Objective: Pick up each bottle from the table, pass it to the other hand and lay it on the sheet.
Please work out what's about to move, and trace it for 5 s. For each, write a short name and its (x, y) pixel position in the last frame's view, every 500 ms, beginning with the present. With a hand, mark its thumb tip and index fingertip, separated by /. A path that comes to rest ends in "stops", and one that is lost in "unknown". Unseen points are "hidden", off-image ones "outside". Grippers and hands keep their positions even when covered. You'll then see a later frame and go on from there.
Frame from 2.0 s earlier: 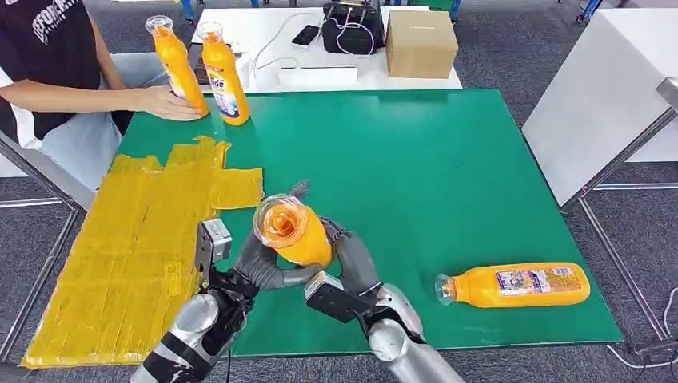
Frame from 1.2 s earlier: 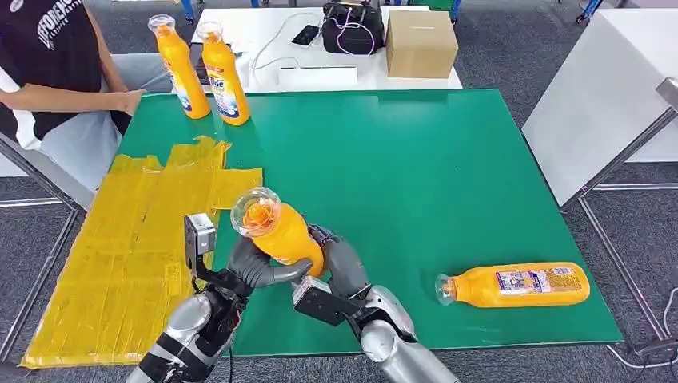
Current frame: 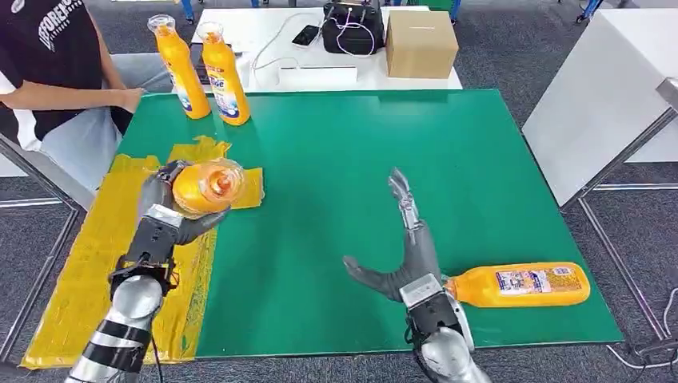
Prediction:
orange detergent bottle: (201, 187) (185, 197) (200, 203) (201, 210) (202, 209) (202, 209) (201, 210) (177, 209) (183, 166) (197, 112) (200, 104)
left robot hand: (229, 210)/(186, 163) (203, 216)/(201, 172) (215, 217)/(215, 179) (218, 222)/(215, 184) (221, 220)/(210, 175) (225, 217)/(205, 165) (252, 234)/(226, 168) (269, 268)/(241, 186) (277, 279)/(252, 192) (285, 284)/(261, 194) (287, 285)/(263, 195)
right robot hand: (344, 260)/(396, 169) (351, 252)/(410, 153) (339, 245)/(397, 142) (332, 246)/(388, 141) (330, 248)/(383, 145) (328, 249)/(378, 148) (340, 257)/(392, 162) (369, 264)/(384, 190) (419, 271)/(418, 205) (475, 278)/(464, 216) (499, 300)/(488, 237)
human hand (person's right) on the left: (145, 91)/(138, 109) (155, 92)/(142, 105) (154, 92)/(141, 105) (151, 90)/(140, 103) (140, 88)/(135, 102) (129, 85)/(130, 100) (173, 154)/(164, 186) (154, 182)/(148, 218) (166, 161)/(174, 190) (192, 131)/(214, 152) (128, 146)/(128, 170)

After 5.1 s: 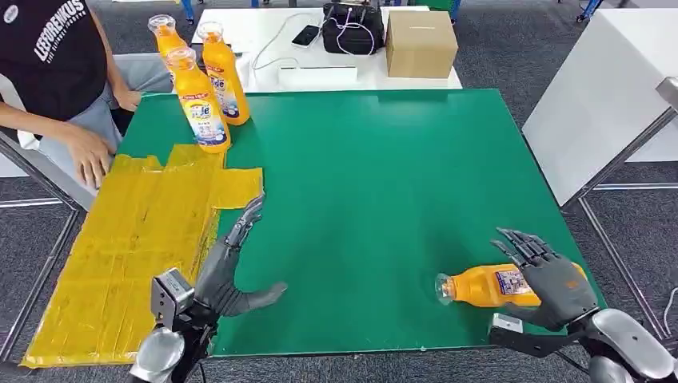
orange detergent bottle: (516, 286) (516, 286) (516, 286) (516, 286) (516, 286) (505, 281) (440, 271) (370, 255) (329, 246) (325, 237) (323, 230)
left robot hand: (287, 286)/(263, 196) (287, 288)/(263, 198) (288, 288)/(265, 198) (288, 283)/(265, 195) (289, 278)/(267, 191) (292, 274)/(271, 188) (299, 279)/(280, 192) (315, 279)/(300, 189) (333, 265)/(320, 172) (342, 258)/(329, 165) (350, 253)/(337, 160)
right robot hand: (502, 306)/(492, 241) (510, 310)/(498, 244) (524, 314)/(514, 248) (535, 308)/(528, 246) (538, 308)/(529, 255) (535, 308)/(528, 261) (467, 300)/(463, 250) (387, 294)/(396, 242) (333, 292)/(354, 243) (321, 285)/(349, 242) (310, 279)/(346, 241)
human hand (person's right) on the left: (112, 151)/(107, 176) (111, 169)/(106, 186) stops
human hand (person's left) on the right: (141, 96)/(136, 110) (142, 96)/(136, 111) (142, 96)/(137, 111) (143, 92)/(139, 106) (155, 91)/(142, 102) (149, 92)/(141, 104) (139, 100)/(133, 116) stops

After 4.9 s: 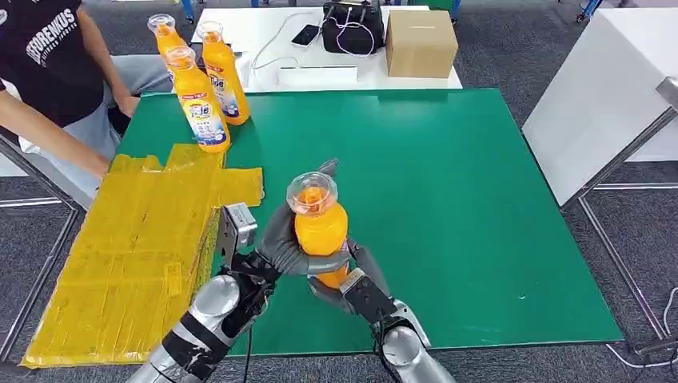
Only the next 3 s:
orange detergent bottle: (322, 231) (324, 229) (323, 227) (294, 217) (248, 203) (211, 205) (180, 217)
left robot hand: (350, 253)/(336, 160) (351, 254)/(340, 161) (350, 250)/(345, 180) (318, 239)/(322, 186) (266, 226)/(279, 172) (234, 225)/(246, 177) (215, 232)/(221, 193)
right robot hand: (310, 279)/(345, 241) (310, 278)/(348, 240) (309, 276)/(348, 238) (320, 272)/(365, 220) (341, 267)/(394, 193) (355, 267)/(412, 179) (365, 268)/(424, 174)

